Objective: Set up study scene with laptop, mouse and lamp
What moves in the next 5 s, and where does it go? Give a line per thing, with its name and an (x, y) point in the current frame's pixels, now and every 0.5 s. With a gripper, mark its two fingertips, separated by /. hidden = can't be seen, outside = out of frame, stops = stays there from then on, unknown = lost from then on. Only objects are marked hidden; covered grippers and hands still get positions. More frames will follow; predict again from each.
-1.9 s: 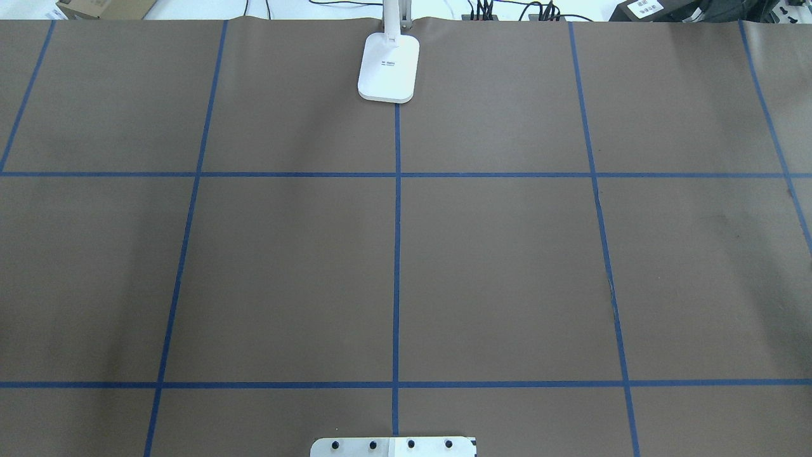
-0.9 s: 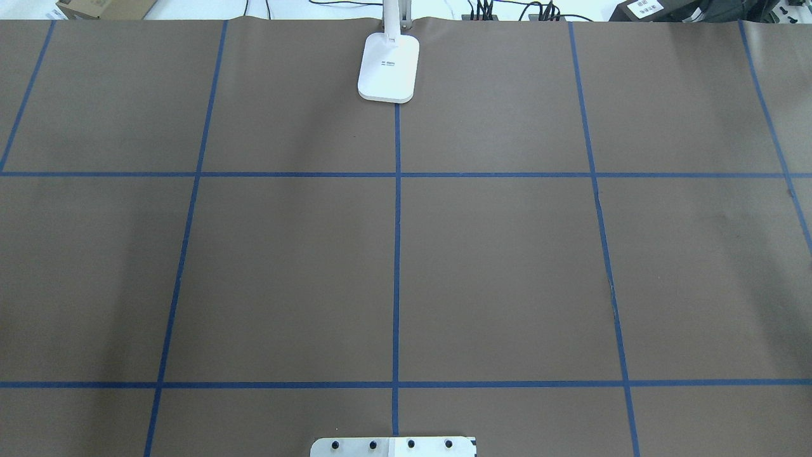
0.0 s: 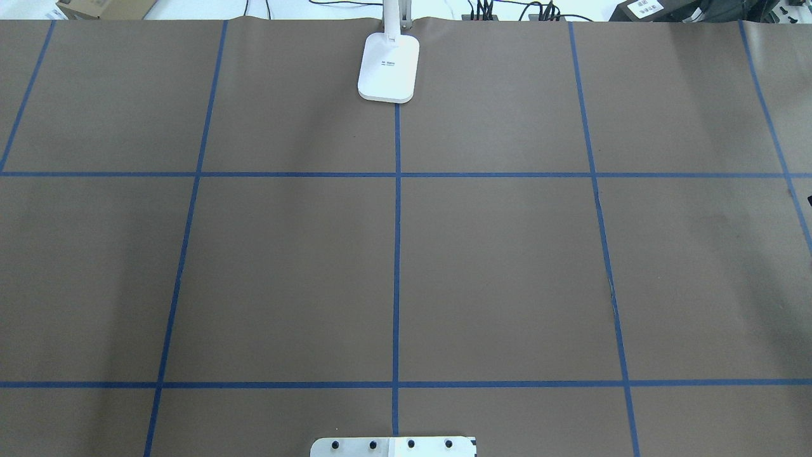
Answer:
robot's right gripper: outside (806, 201)/outside (802, 196)/outside (802, 196)/outside (802, 195)/outside (801, 192)/outside (802, 194)/outside (801, 194)/outside (801, 193)/outside (796, 194)/outside (784, 199)/outside

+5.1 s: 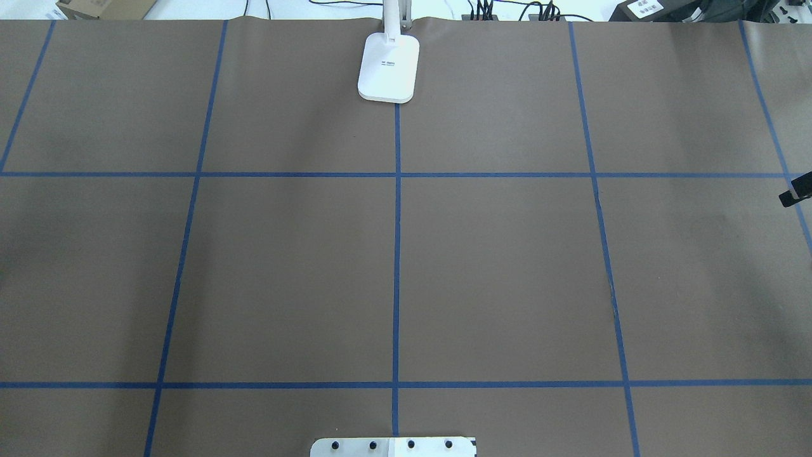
grey open laptop: hidden hidden (51, 158) (185, 163) (298, 205) (354, 207) (368, 196) (367, 181) (361, 166) (360, 158) (360, 157)
robot's left gripper: outside outside outside (145, 81)/(146, 78) (293, 126)/(293, 123) (353, 124)/(354, 122) (373, 113)/(373, 111) (373, 103)/(373, 101) (367, 89)/(367, 87) (367, 83)/(368, 81) (363, 88)/(365, 69)
robot's right gripper: (783, 199)/outside (780, 197)/outside (771, 194)/outside (763, 192)/(809, 188) (763, 191)/(808, 187) (763, 192)/(809, 188) (764, 193)/(810, 189) stops

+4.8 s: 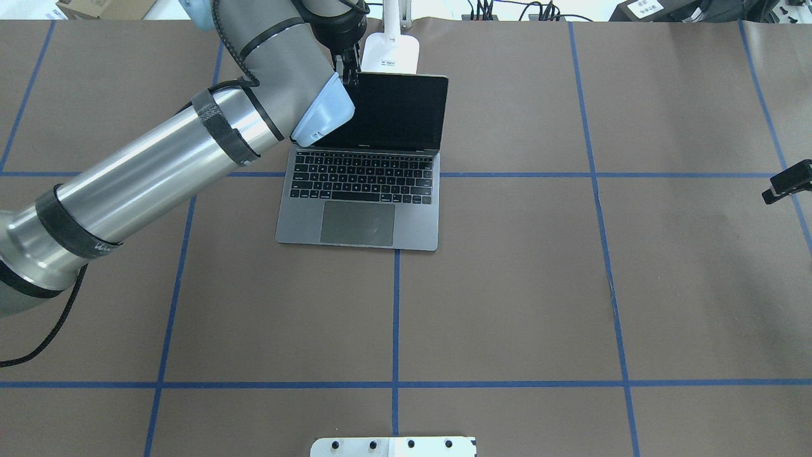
robot's left gripper: (366, 84)/(367, 78) (347, 79)/(350, 53) (292, 110)/(299, 83) (222, 157)/(238, 127) (121, 200)/(168, 167) outside/(29, 193) outside outside outside outside outside
robot's right gripper: (767, 197)/outside (765, 195)/(811, 192) (764, 193)/(808, 189) (763, 193)/(807, 188) (781, 215)/outside (811, 238)/outside outside outside outside outside outside

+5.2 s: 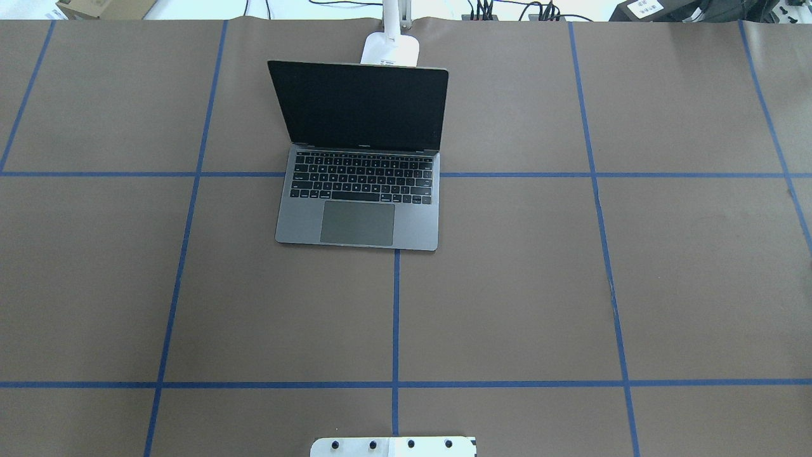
black mouse pad: hidden hidden hidden hidden hidden hidden hidden hidden (811, 317) (786, 287) (675, 260)
robot's right gripper: outside outside outside outside outside outside outside outside outside (797, 251)/(797, 251) (672, 218)/(672, 218)

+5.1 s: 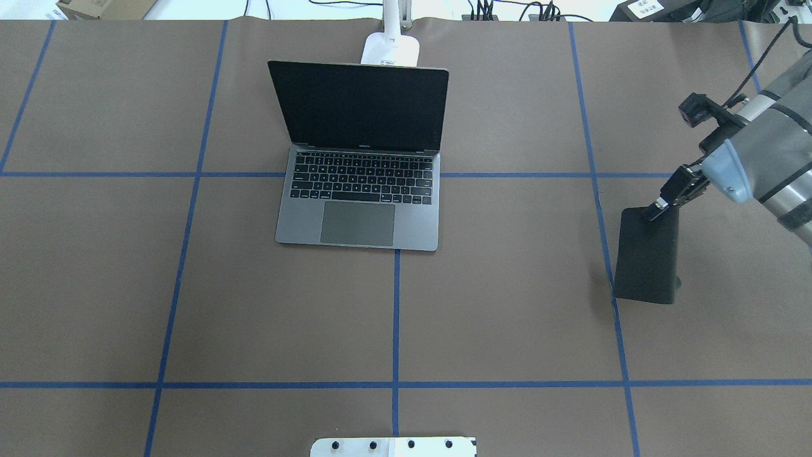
black mouse pad: (647, 255) (594, 243) (556, 236) (521, 228) (514, 228) stops
robot's right gripper: (647, 214)/(647, 214) (580, 203)/(580, 203) (535, 187)/(535, 187) (508, 185)/(508, 185) (489, 168)/(496, 177) (470, 144)/(481, 161) (473, 136)/(486, 155) (529, 132)/(548, 158) (609, 156)/(639, 180) (716, 170)/(751, 177) (782, 160)/outside

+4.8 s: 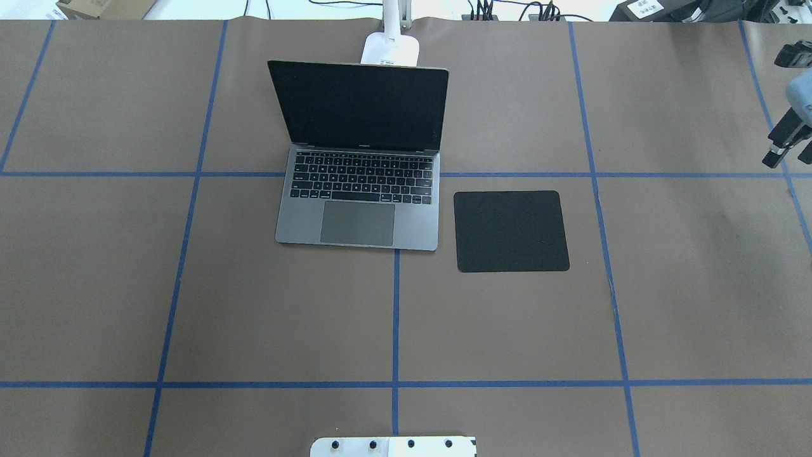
robot's left gripper: outside outside outside/(8, 319) outside/(29, 375) outside/(46, 420) outside/(42, 447) outside/(38, 456) outside outside outside outside
robot's right gripper: (769, 165)/(802, 162) (796, 150)/outside (799, 135)/outside (803, 133)/outside (802, 131)/outside stops

